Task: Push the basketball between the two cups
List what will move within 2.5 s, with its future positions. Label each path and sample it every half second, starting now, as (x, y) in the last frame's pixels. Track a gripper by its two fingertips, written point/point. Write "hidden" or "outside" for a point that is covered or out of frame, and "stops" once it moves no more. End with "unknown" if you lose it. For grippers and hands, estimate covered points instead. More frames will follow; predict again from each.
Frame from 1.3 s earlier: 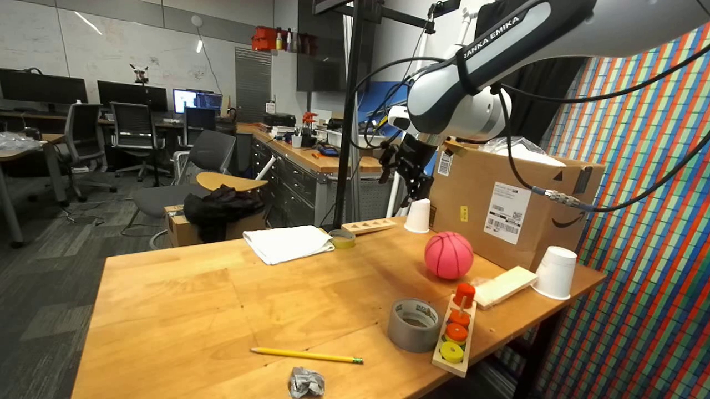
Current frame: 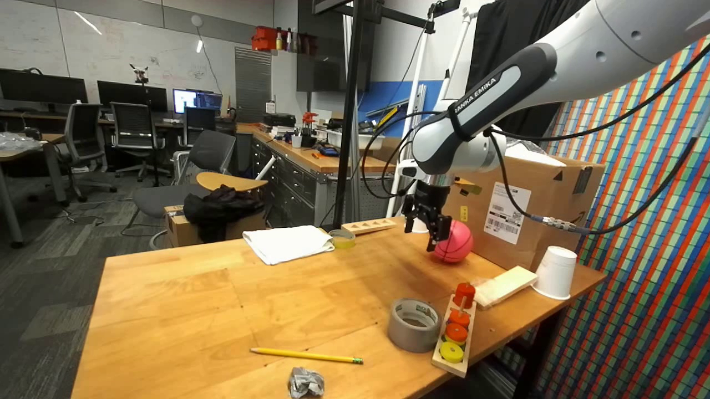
pink basketball: (450, 241) (448, 241) (446, 242) (449, 235) (433, 238) (418, 243)
gripper: (409, 233)/(431, 250) (411, 241)/(432, 256) (426, 232)/(448, 246) (448, 188)/(471, 204) (445, 180)/(465, 198) (445, 180)/(464, 199)

